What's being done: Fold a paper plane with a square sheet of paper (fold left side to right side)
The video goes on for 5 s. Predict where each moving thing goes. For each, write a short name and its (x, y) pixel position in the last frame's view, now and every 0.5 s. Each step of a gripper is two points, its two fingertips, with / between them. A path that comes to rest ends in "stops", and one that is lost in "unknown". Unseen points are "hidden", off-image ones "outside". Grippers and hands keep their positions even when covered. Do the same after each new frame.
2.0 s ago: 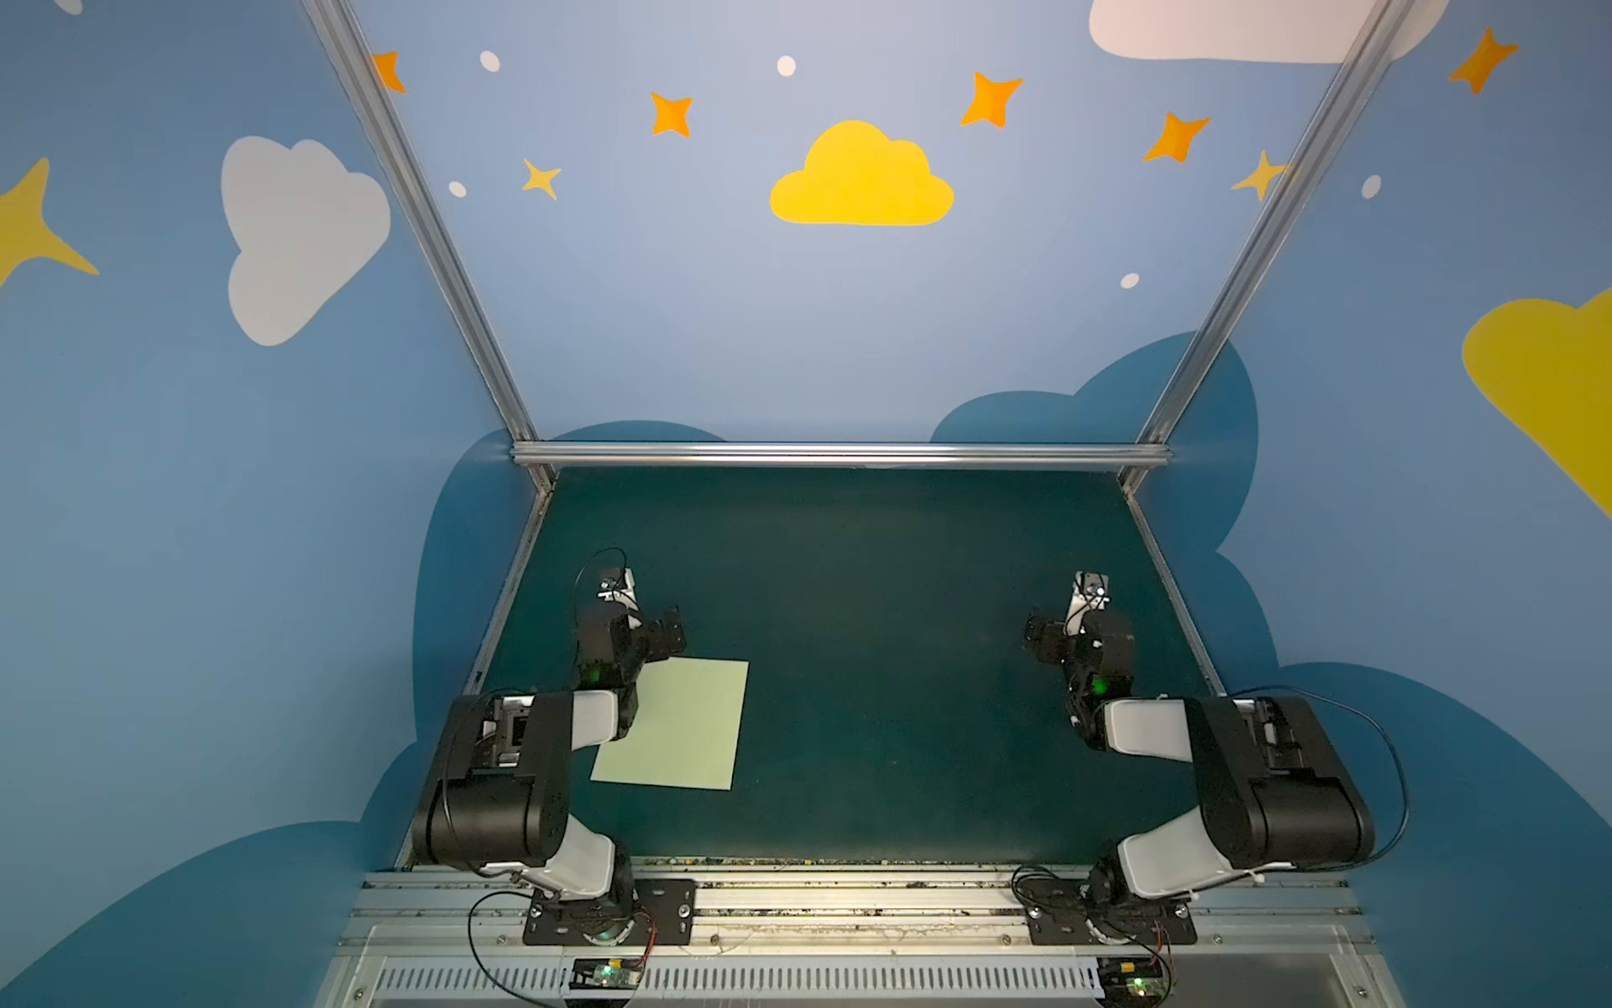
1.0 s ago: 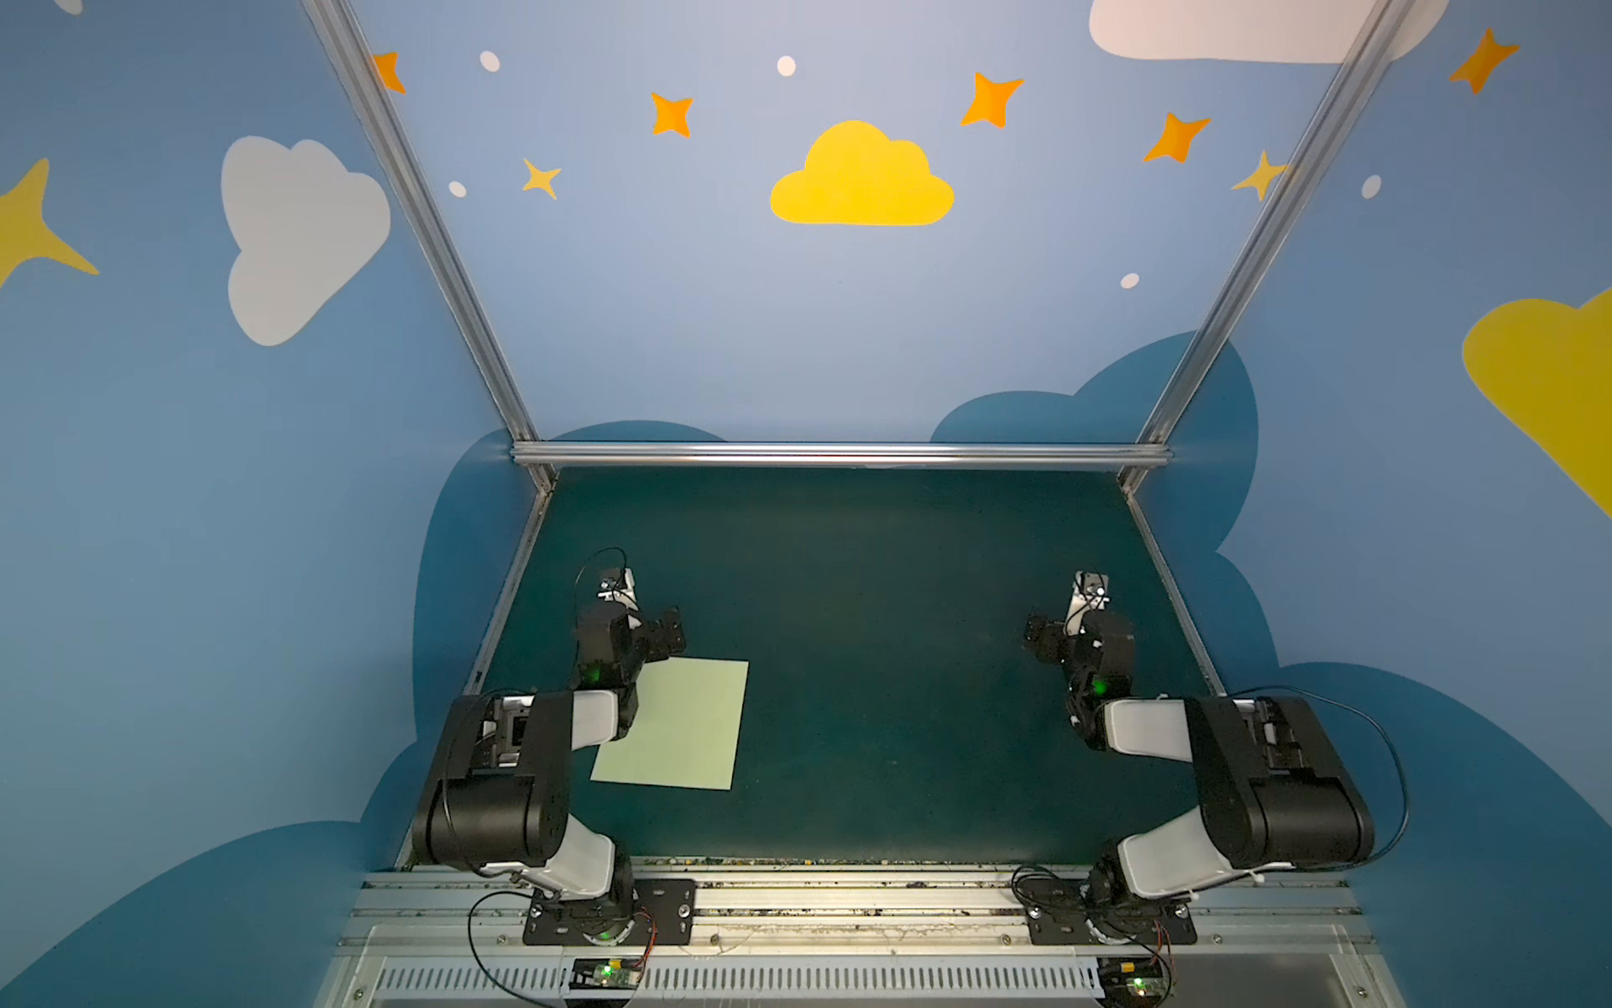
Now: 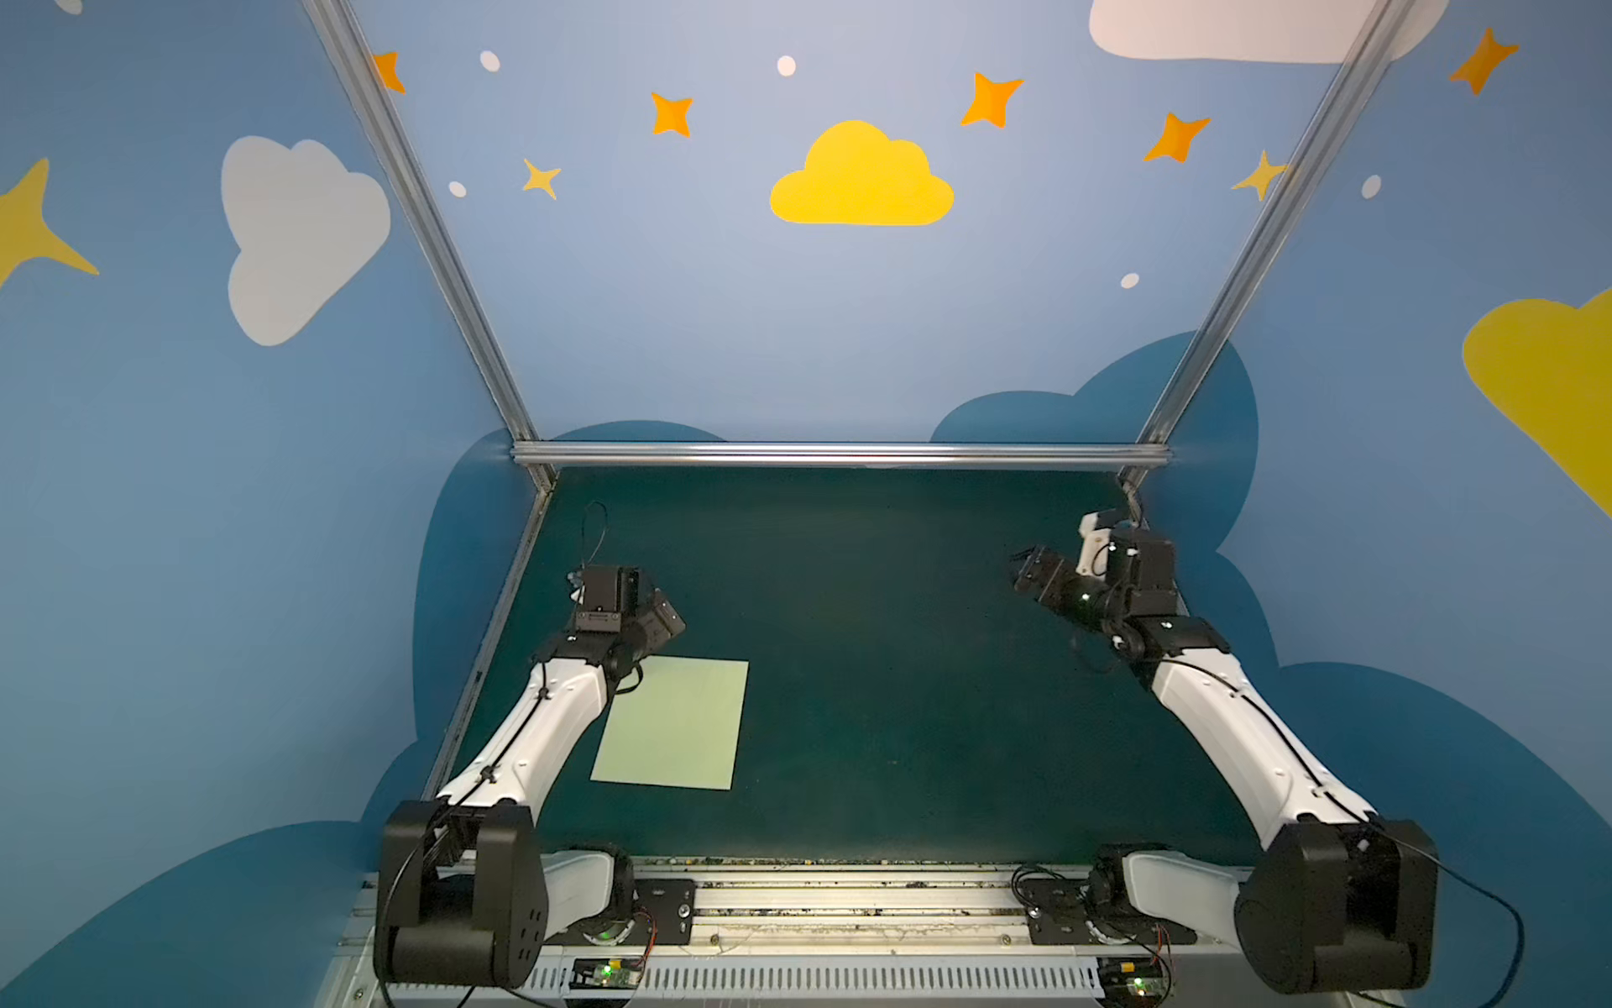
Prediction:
left gripper: (678, 620)/(678, 633) (703, 696)/(698, 703) (728, 702)/(723, 709) (814, 687)/(811, 697) (793, 657)/(791, 665) (723, 676)/(718, 686) (699, 669)/(686, 691) (660, 668)/(632, 720) (688, 664)/(648, 725) (761, 655)/(708, 711) (705, 663)/(645, 738)
right gripper: (1012, 562)/(1012, 580) (939, 638)/(942, 648) (942, 642)/(944, 652) (944, 643)/(947, 653) (939, 647)/(941, 657) (933, 652)/(935, 660) (929, 654)/(931, 662) (925, 655)/(928, 663) (918, 661)/(920, 669) (906, 671)/(909, 678) (801, 706)/(803, 713)

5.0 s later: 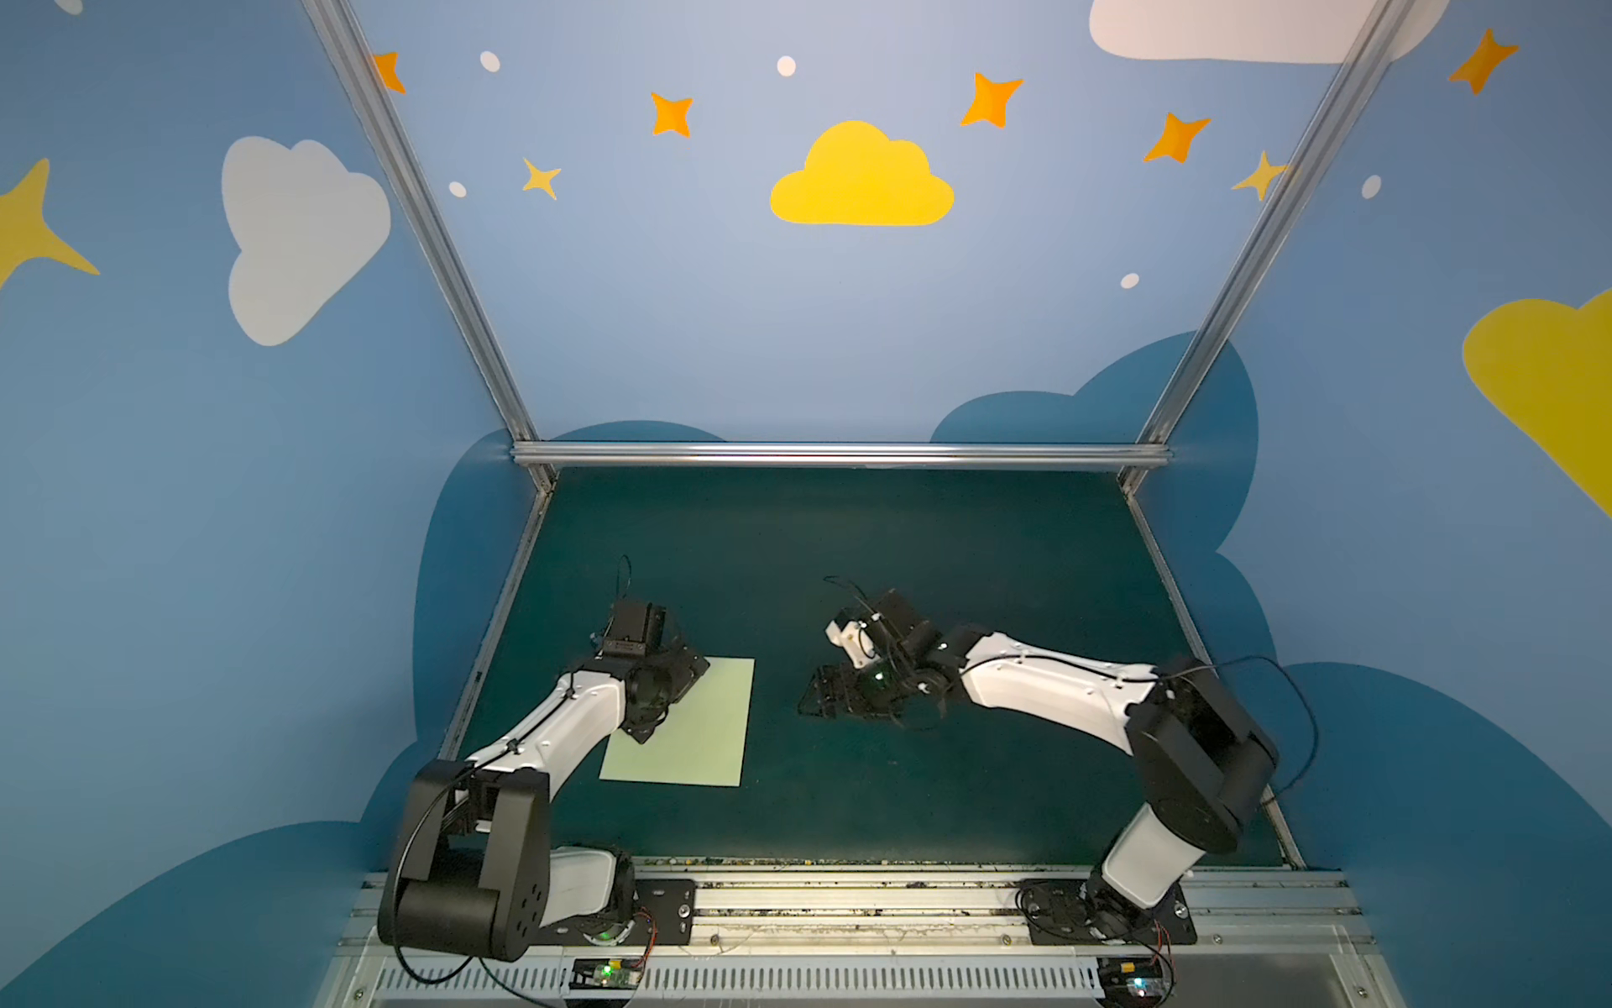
right gripper: (801, 706)/(803, 713) (738, 731)/(741, 738) (698, 716)/(700, 723) (707, 694)/(709, 702) (713, 672)/(716, 680) (711, 704)/(716, 712) (700, 758)/(709, 768) (689, 755)/(702, 765) (683, 748)/(699, 760) (688, 717)/(713, 733) (700, 690)/(730, 708)

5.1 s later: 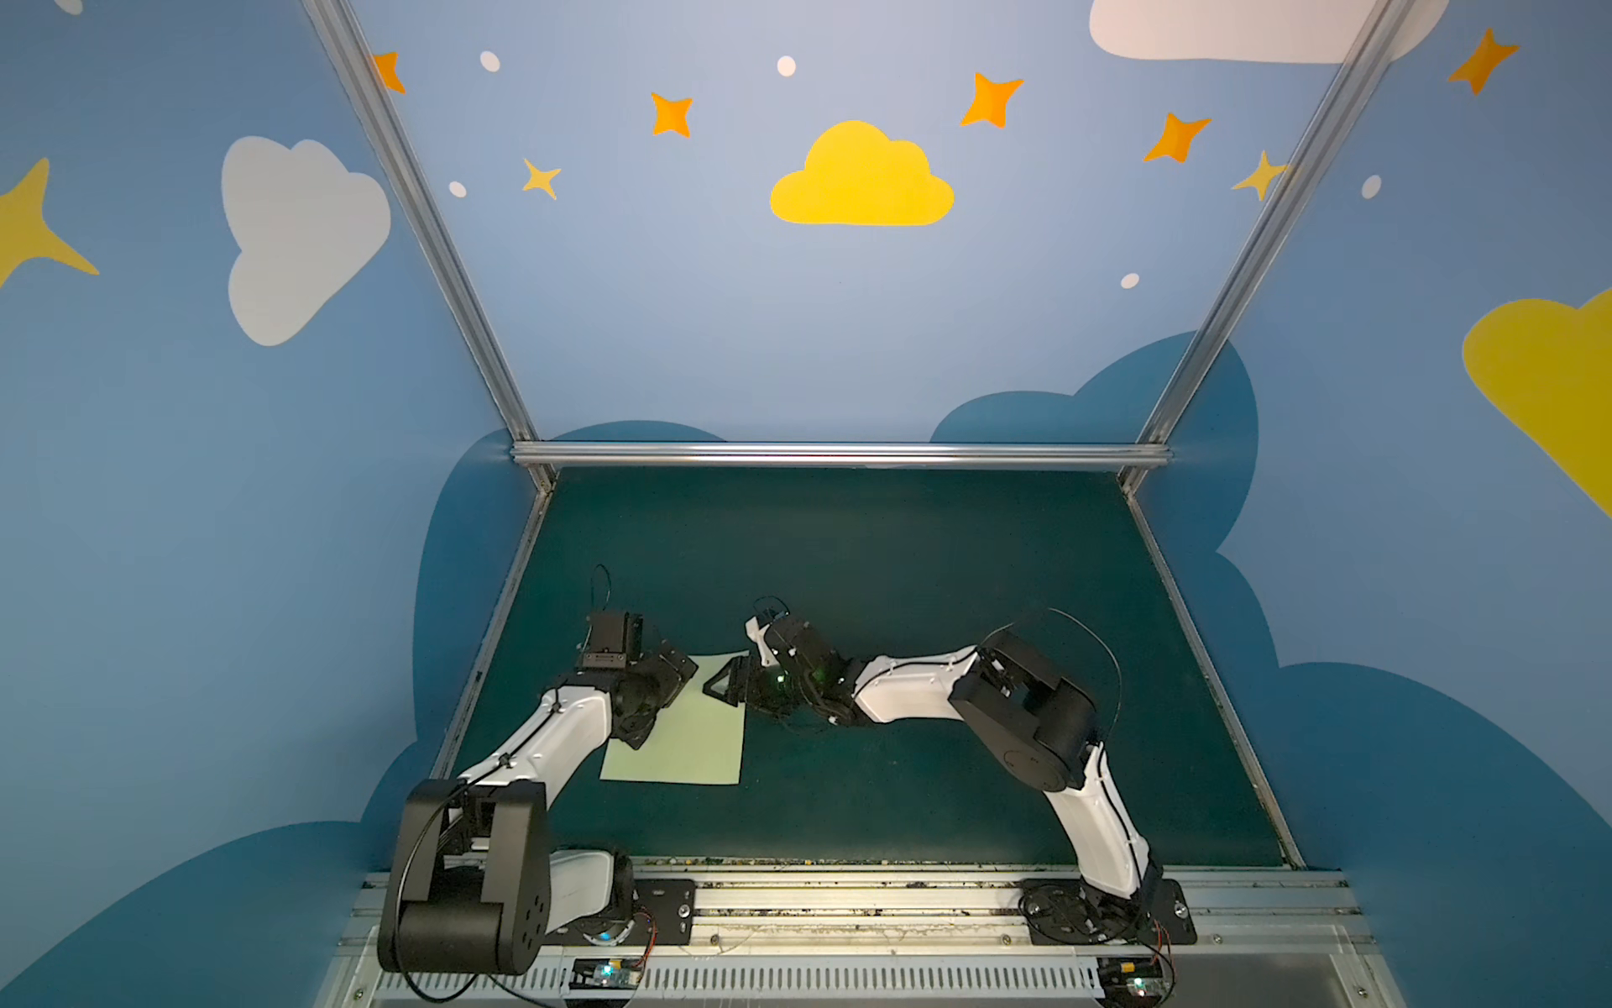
light green square paper: (678, 718) (688, 718) (806, 655) (836, 624) (867, 592) (878, 570) (875, 556) (873, 550) (890, 544) (899, 568) (888, 619)
left gripper: (698, 665)/(637, 746) (703, 660)/(642, 736) (720, 597)/(693, 643) (757, 600)/(735, 637) (794, 604)/(777, 632) (819, 590)/(807, 611) (836, 568)/(830, 581) (849, 558)/(847, 565) (861, 553)/(859, 558) (861, 570)/(861, 575) (848, 611)/(847, 616)
right gripper: (703, 688)/(733, 706) (746, 685)/(751, 693) (829, 612)/(831, 617) (849, 575)/(851, 581) (868, 537)/(871, 544) (880, 512)/(882, 519) (883, 498)/(885, 506) (884, 493)/(886, 501) (917, 484)/(918, 491) (936, 514)/(939, 519) (931, 579)/(933, 584)

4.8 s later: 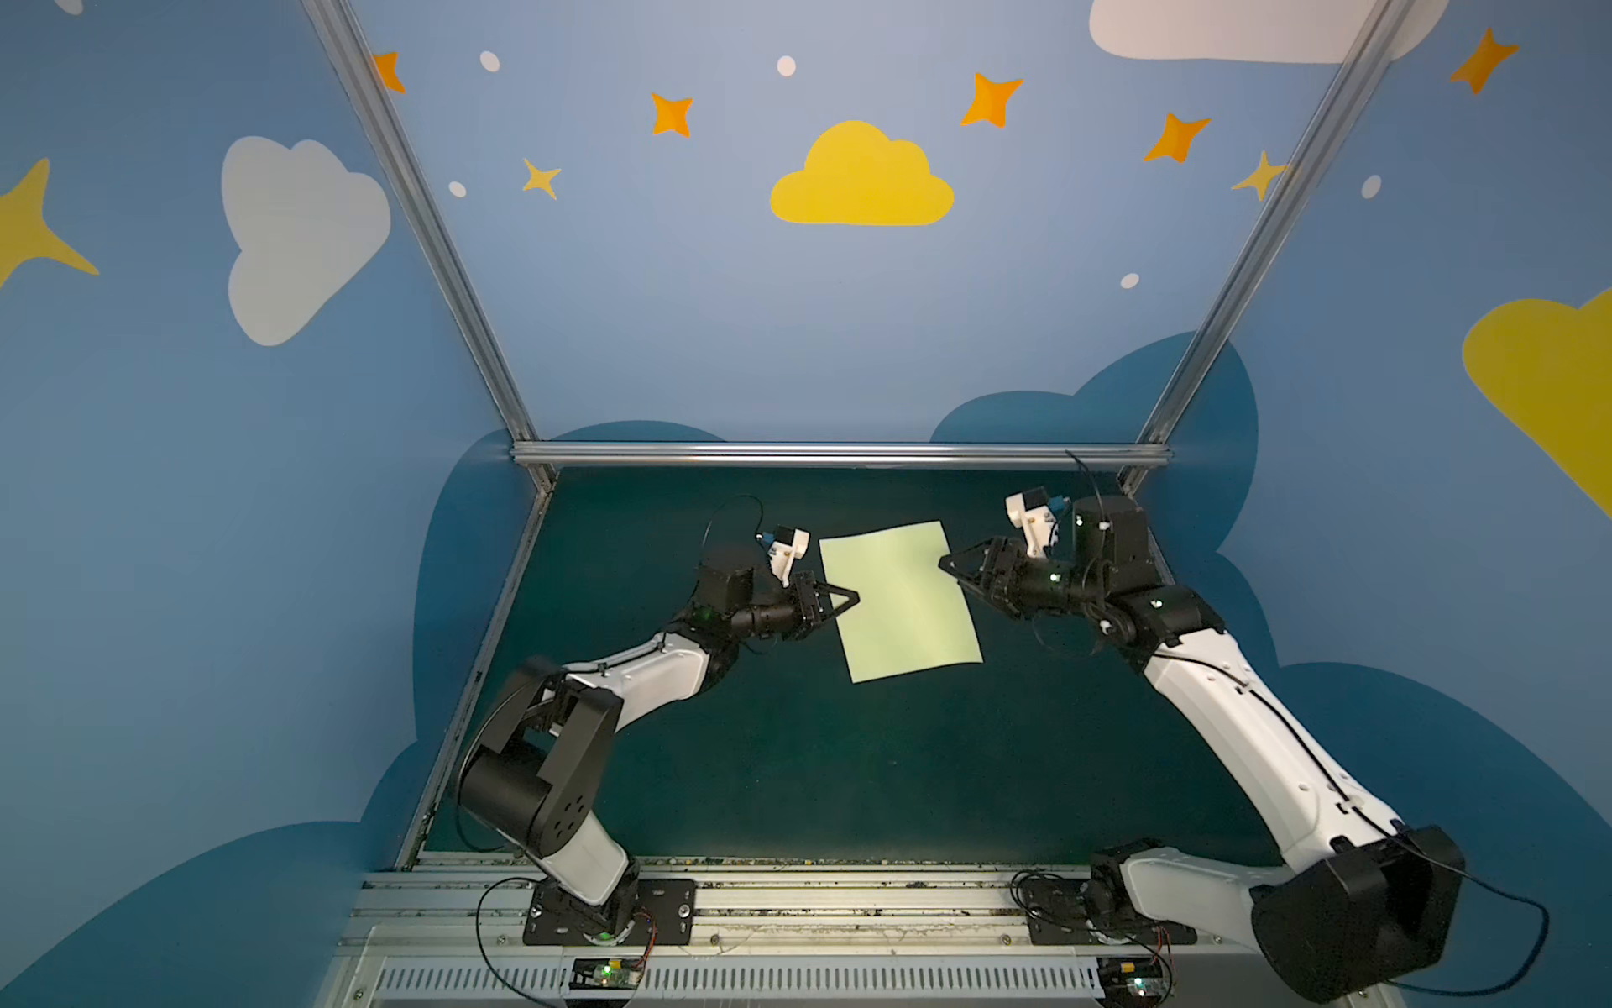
light green square paper: (899, 600) (867, 657) (836, 711) (836, 709) (850, 708) stops
left gripper: (859, 595)/(859, 600) (825, 643)/(824, 648) (793, 688)/(791, 693) (793, 688)/(791, 693) (821, 679)/(818, 684) (856, 684)/(853, 689) (873, 681)/(870, 686) (867, 685)/(864, 691) stops
right gripper: (939, 559)/(942, 564) (913, 617)/(916, 622) (889, 670)/(891, 675) (881, 666)/(884, 672) (879, 665)/(882, 670) (879, 665)/(881, 670) (877, 665)/(879, 670) (877, 665)/(879, 670) (868, 664)/(871, 669) stops

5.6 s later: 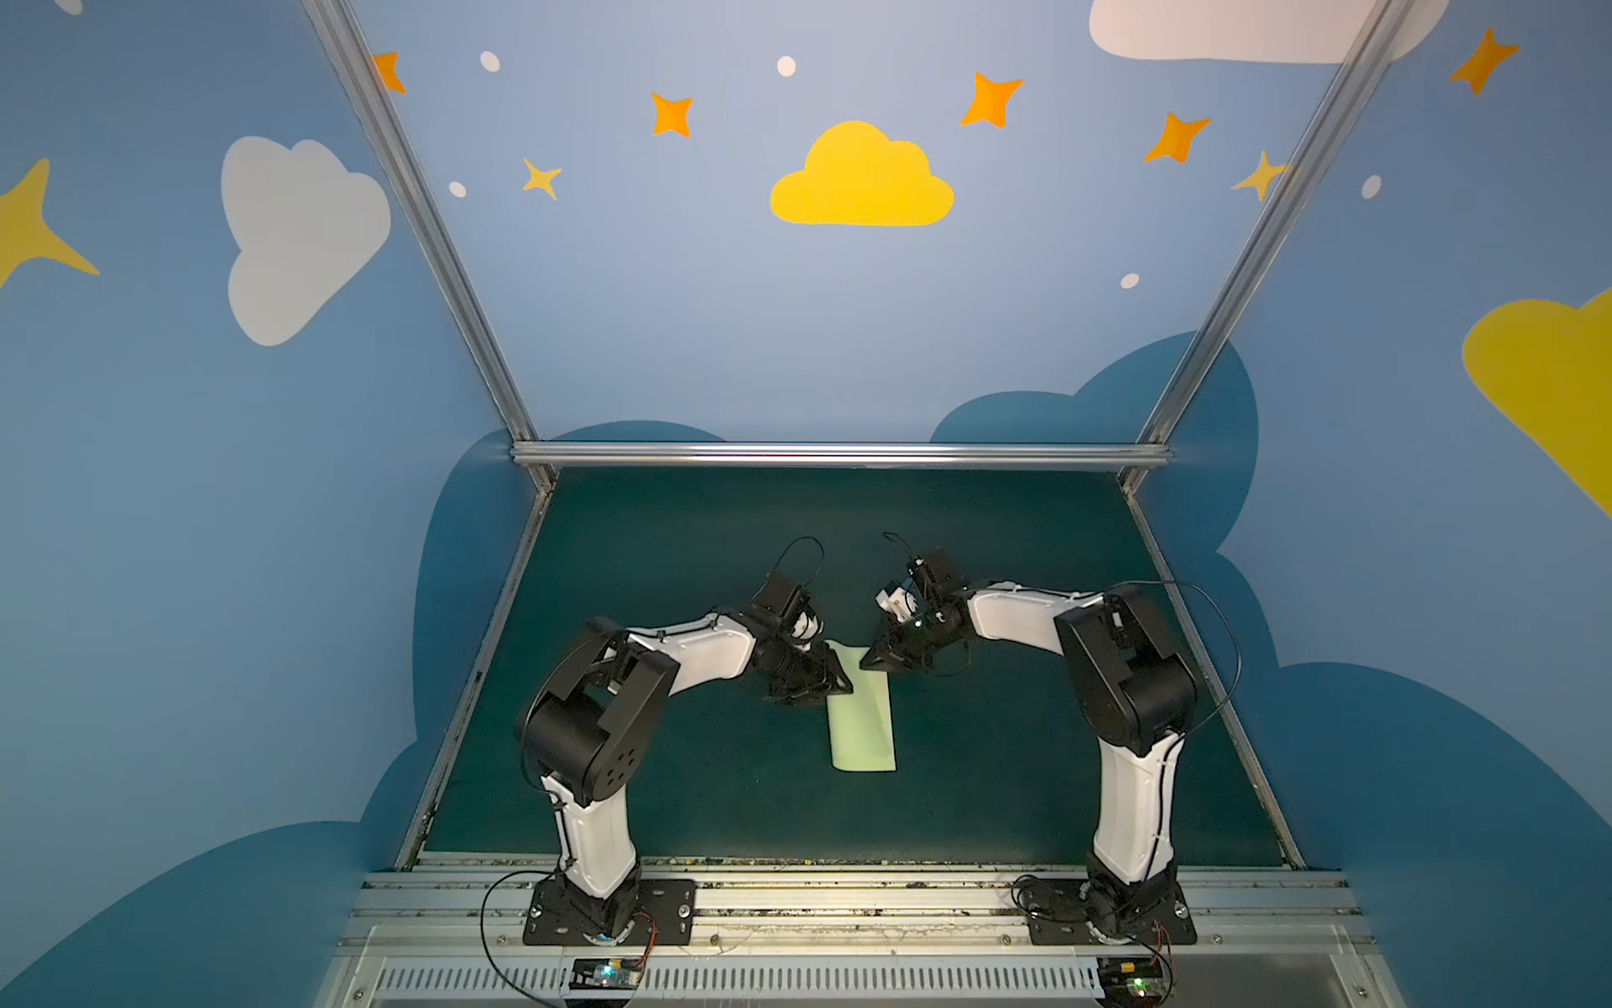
right gripper: (859, 663)/(861, 668) (895, 644)/(901, 649) (902, 670)/(907, 675) (894, 678)/(899, 683) (887, 678)/(892, 683) (887, 678)/(892, 683) (887, 678)/(892, 683) (892, 672)/(897, 678) (889, 669)/(894, 674) (883, 678)/(887, 683) (879, 691)/(881, 696)

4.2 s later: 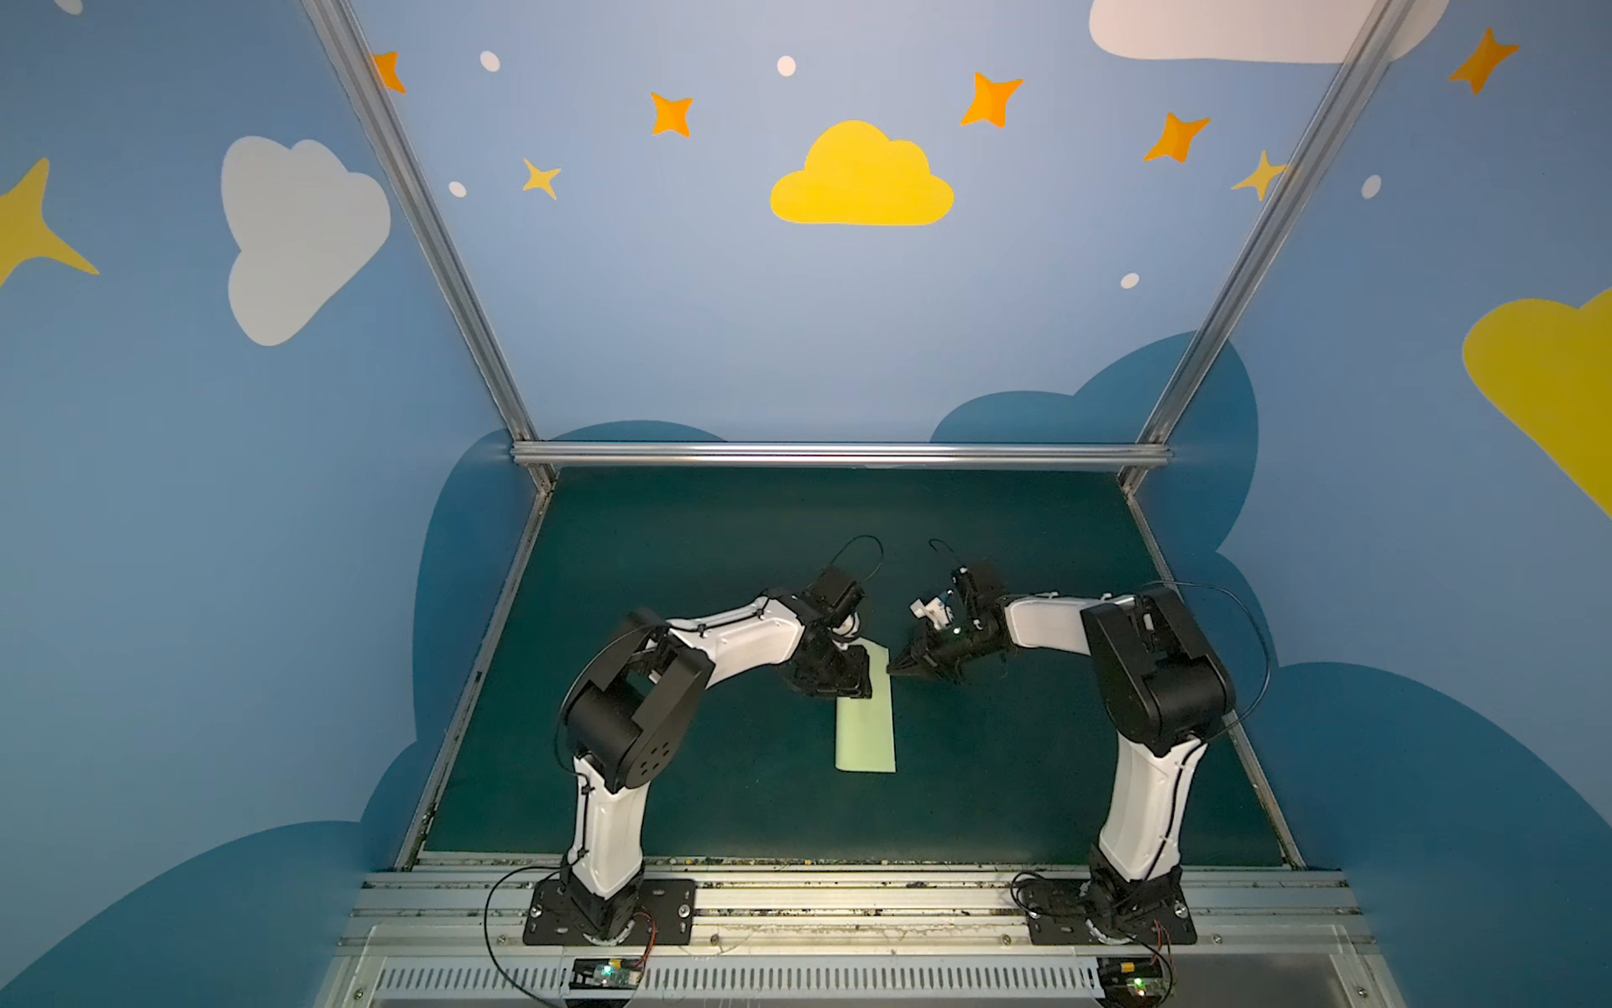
left gripper: (871, 690)/(869, 696) (871, 690)/(869, 696) (871, 690)/(867, 696) (867, 691)/(862, 696) (850, 695)/(845, 700) (837, 714)/(832, 719) (851, 685)/(845, 690) (847, 680)/(841, 685) (827, 677)/(822, 682) stops

